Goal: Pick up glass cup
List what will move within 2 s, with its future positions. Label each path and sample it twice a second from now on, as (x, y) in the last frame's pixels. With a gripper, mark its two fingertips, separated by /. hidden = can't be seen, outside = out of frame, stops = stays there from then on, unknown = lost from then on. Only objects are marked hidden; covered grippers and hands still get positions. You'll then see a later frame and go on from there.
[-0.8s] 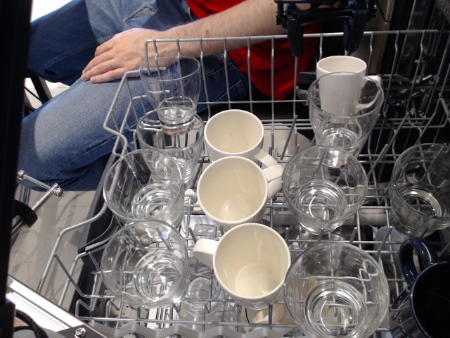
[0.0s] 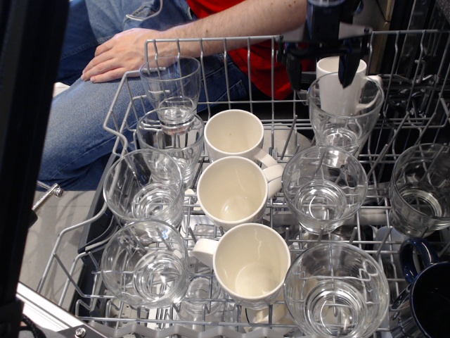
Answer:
black robot gripper: (295, 85)/(345, 87) (298, 114)/(341, 107) (304, 120)/(335, 113) (306, 120)/(326, 113) (311, 118)/(322, 116)

